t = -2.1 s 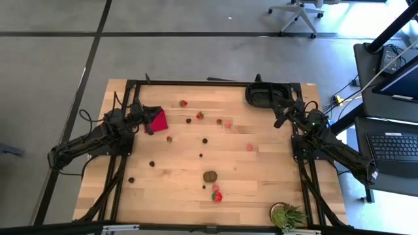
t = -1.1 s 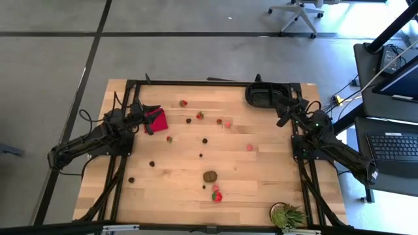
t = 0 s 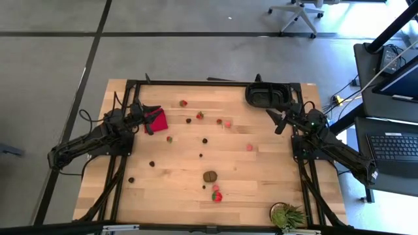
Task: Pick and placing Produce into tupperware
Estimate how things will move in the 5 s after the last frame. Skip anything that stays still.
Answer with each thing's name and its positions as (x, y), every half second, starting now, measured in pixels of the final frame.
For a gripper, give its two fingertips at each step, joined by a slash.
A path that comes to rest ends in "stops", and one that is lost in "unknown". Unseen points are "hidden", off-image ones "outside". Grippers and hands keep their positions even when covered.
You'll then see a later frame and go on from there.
pink raspberry: (250, 148) (250, 148) (250, 148) (250, 148) (250, 148) (250, 148) hidden hidden hidden hidden (252, 99)
robot's right gripper: (266, 110)/(270, 103) (269, 109)/(272, 101) (251, 132)/(251, 123) (248, 151)/(247, 142) (249, 151)/(249, 143) (248, 150)/(248, 145) (240, 131)/(241, 128) (257, 93)/(259, 91) (260, 91)/(263, 90) (259, 96)/(262, 95) (252, 88)/(260, 84)

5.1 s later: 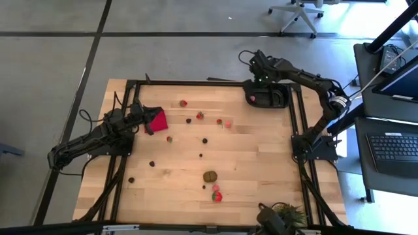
pink raspberry: (228, 124) (228, 124) (228, 124) (228, 124) hidden hidden hidden hidden hidden (260, 100) (260, 100)
robot's right gripper: (248, 88)/(256, 84) (227, 111)/(231, 102) (227, 121)/(231, 113) (224, 129)/(226, 120) (224, 130)/(226, 123) (227, 126)/(228, 123) (231, 108)/(232, 105) (253, 87)/(256, 85) (257, 93)/(261, 91) (255, 93)/(262, 90) (244, 100)/(249, 95)

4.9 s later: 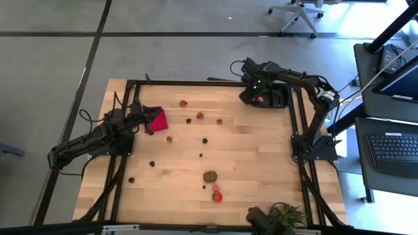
robot's right gripper: (247, 99)/(252, 93) (227, 113)/(230, 105) (215, 122)/(217, 114) (218, 124)/(220, 116) (218, 125)/(220, 117) (219, 126)/(220, 120) (220, 123)/(221, 119) (240, 102)/(243, 99) (255, 94)/(259, 92) (254, 94)/(259, 91) (252, 96)/(260, 92)

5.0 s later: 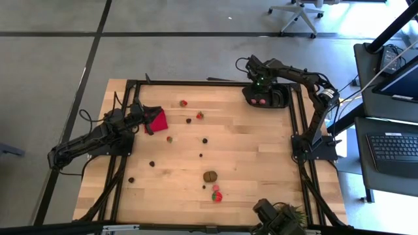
robot's right gripper: (252, 96)/(260, 92) (247, 93)/(256, 88) (220, 101)/(226, 93) (208, 131)/(208, 120) (205, 143)/(204, 132) (203, 146)/(202, 135) (204, 148)/(203, 138) (203, 144)/(203, 139) (210, 132)/(211, 128) (233, 104)/(236, 100) (267, 93)/(271, 91)

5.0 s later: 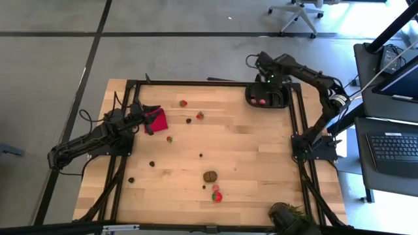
robot's right gripper: (267, 93)/(271, 91) (277, 99)/(282, 98) (276, 100)/(282, 98) (272, 94)/(280, 92) (234, 96)/(239, 91) (204, 130)/(204, 121) (200, 158)/(197, 149) (201, 161)/(197, 154) (202, 158)/(200, 154) (202, 157)/(201, 155) (216, 130)/(216, 128)

